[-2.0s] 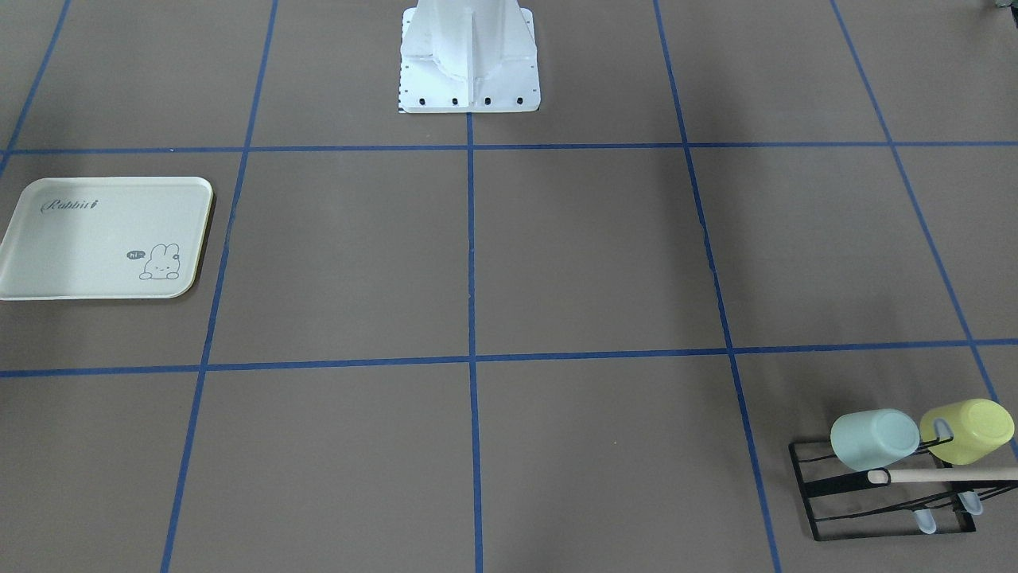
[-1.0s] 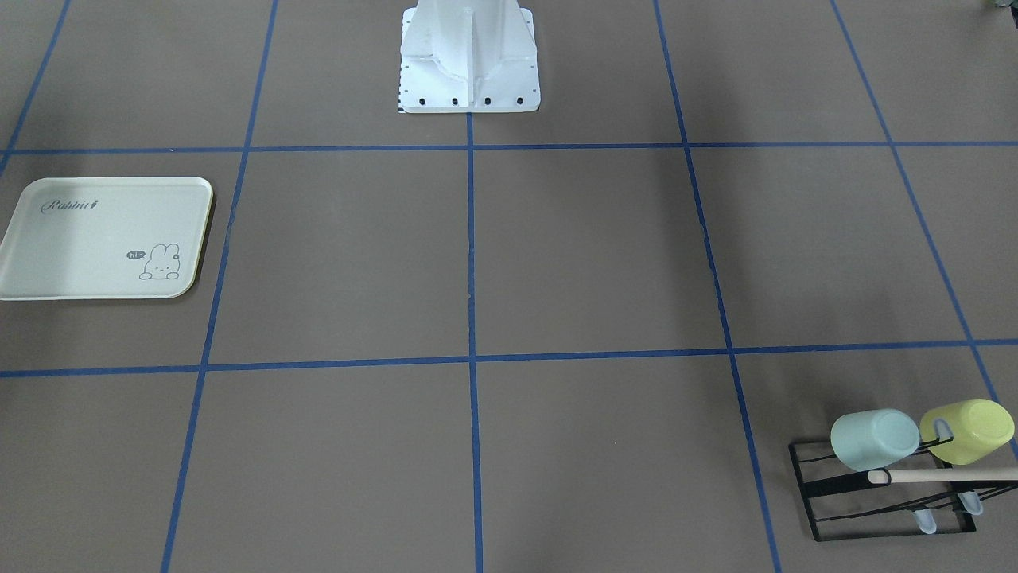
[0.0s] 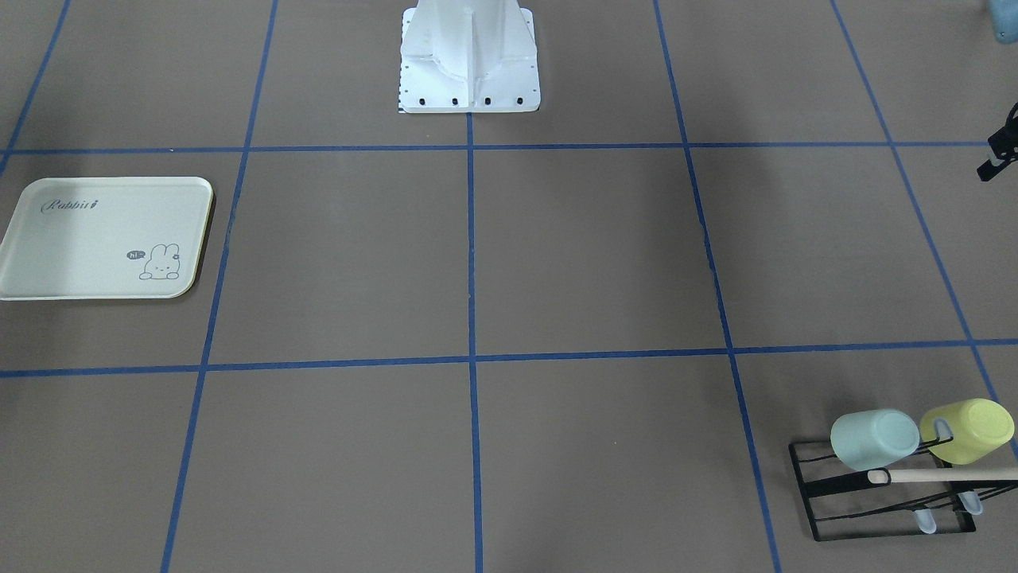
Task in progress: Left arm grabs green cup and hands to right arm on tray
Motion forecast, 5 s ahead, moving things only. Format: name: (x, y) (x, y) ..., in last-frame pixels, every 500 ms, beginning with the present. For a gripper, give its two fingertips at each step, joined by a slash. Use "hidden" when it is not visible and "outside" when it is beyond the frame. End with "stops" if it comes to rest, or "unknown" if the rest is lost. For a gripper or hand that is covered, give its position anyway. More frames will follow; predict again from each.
pale green cup: (875, 439) (875, 439) (875, 439) (875, 439) (875, 439) (875, 439) (876, 440) (877, 441) (878, 441) (886, 405) (896, 357)
robot's left gripper: outside/(982, 178) (938, 242)/(878, 233) (904, 312)/(841, 306) (904, 358)/(839, 355) (906, 399)/(839, 396) (914, 416)/(845, 413) (922, 429)/(851, 425) (920, 434)/(851, 429) (910, 435)/(858, 431) (930, 405)/(878, 402) (939, 344)/(885, 342)

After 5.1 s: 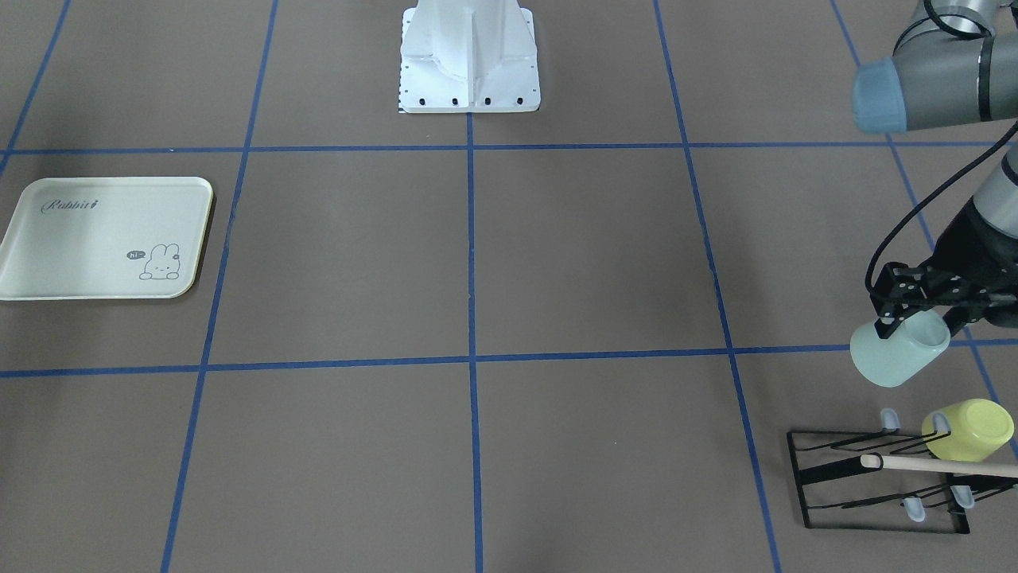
pale green cup: (899, 347) (780, 292) (662, 238) (578, 183) (507, 128) (450, 82) (457, 81) (458, 73) (450, 61) (442, 48) (437, 42)
robot's left gripper: (937, 336)/(883, 333) (865, 292)/(817, 288) (703, 224)/(662, 218) (603, 180)/(571, 169) (481, 113)/(462, 88) (473, 95)/(471, 66) (485, 98)/(493, 74) (467, 81)/(474, 59) (457, 66)/(463, 43) (457, 56)/(464, 31) (453, 55)/(459, 31)
robot's right gripper: outside outside (144, 267)/(84, 287) (286, 231)/(236, 251) (333, 184)/(289, 215) (346, 135)/(314, 176) (368, 80)/(355, 129) (397, 49)/(395, 100) (397, 49)/(397, 102) (399, 50)/(399, 100) (404, 42)/(405, 80)

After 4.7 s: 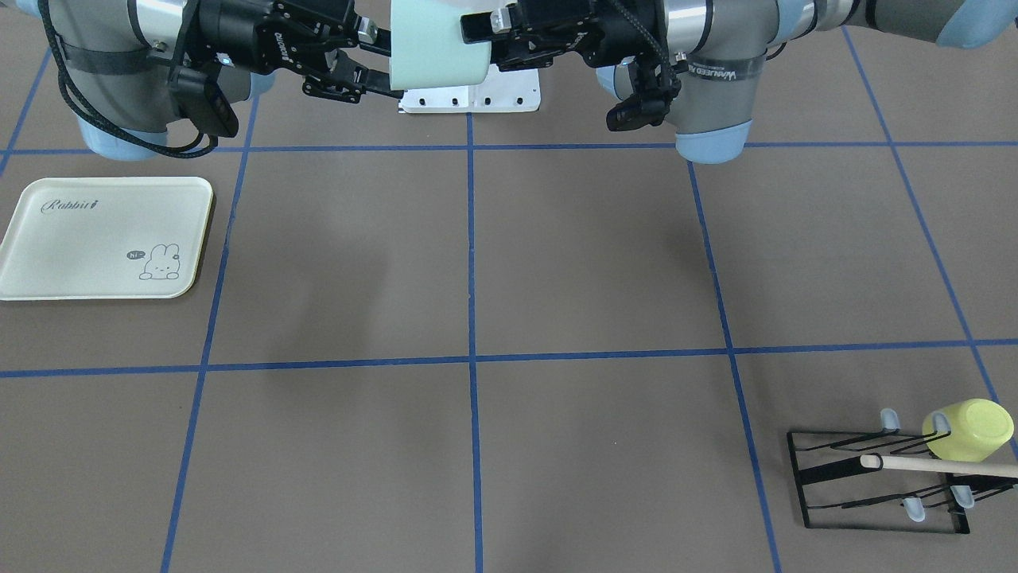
pale green cup: (439, 43) (436, 42) (429, 42) (410, 46) (392, 49) (334, 85) (232, 157) (147, 181) (62, 205) (52, 214) (62, 219)
robot's left gripper: (455, 55)/(462, 30) (451, 55)/(457, 32) (448, 54)/(453, 32) (455, 60)/(462, 30) (468, 57)/(478, 21) (507, 94)/(523, 57) (546, 168)/(551, 140) (586, 232)/(572, 214) (597, 252)/(576, 241) (659, 274)/(620, 269) (740, 229)/(681, 229)
robot's right gripper: (401, 46)/(401, 92) (404, 39)/(406, 77) (409, 46)/(410, 62) (407, 45)/(408, 51) (394, 52)/(395, 54) (335, 103)/(335, 104) (213, 168)/(212, 169) (89, 194)/(89, 195) (31, 204)/(30, 204) outside (39, 223)/(37, 223)

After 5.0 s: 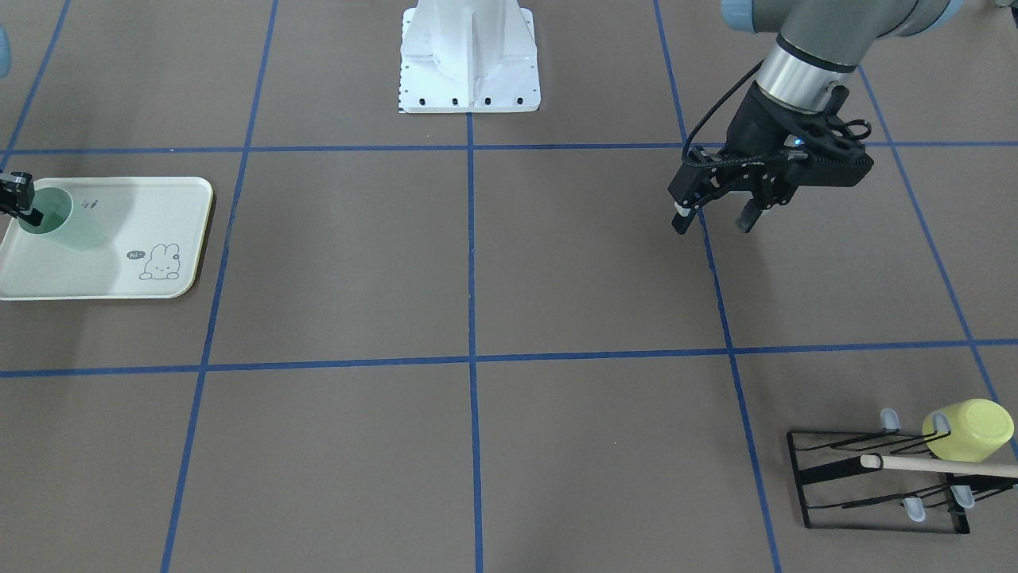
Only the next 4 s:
robot's left gripper: (737, 231)/(679, 231) (752, 215)/(690, 216) (753, 211)/(690, 211) (768, 208)/(704, 208) (889, 201)/(821, 195) outside/(994, 176) outside outside outside
robot's right gripper: (38, 223)/(35, 223) (48, 228)/(46, 228) (52, 229)/(34, 231) (43, 215)/outside outside outside outside stops

